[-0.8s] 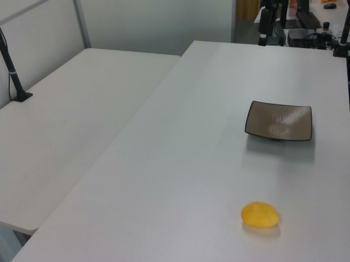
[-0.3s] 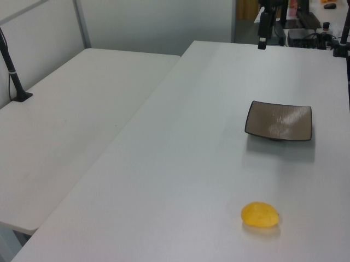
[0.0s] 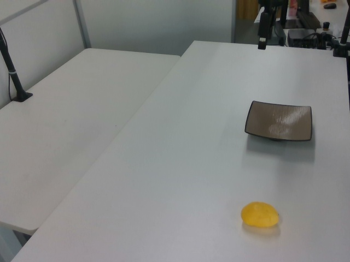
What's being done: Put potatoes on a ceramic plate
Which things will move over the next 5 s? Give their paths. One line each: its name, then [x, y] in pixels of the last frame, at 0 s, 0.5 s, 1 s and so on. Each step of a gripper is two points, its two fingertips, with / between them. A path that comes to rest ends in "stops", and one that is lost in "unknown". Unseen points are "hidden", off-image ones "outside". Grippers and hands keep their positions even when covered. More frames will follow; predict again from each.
yellow potato: [260, 214] [260, 214] [260, 214] [260, 214] [260, 214] [260, 214] [260, 214] [260, 214] [260, 215] [258, 214] [249, 177]
gripper: [268, 42]/[263, 51] [267, 50]/[264, 60] [270, 67]/[269, 79] [282, 100]/[286, 117] [272, 144]/[276, 165] [270, 177]/[273, 200] [266, 194]/[269, 218] [262, 203]/[267, 228] [261, 213]/[266, 233] [261, 215]/[265, 232] [251, 180]/[254, 195]

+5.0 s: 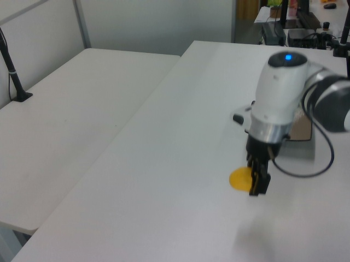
yellow potato: [248, 180] [258, 110] [264, 81] [270, 60] [274, 82] [277, 106] [279, 115] [279, 118] stops
gripper: [251, 183]/[254, 198] [262, 118]/[261, 130] [269, 80]/[266, 89] [276, 68]/[272, 76] [281, 85]/[277, 93] [283, 111]/[279, 119] [286, 121]/[283, 130] [286, 115]/[280, 129] [272, 88]/[264, 100] [276, 47]/[265, 56] [277, 37]/[266, 44]

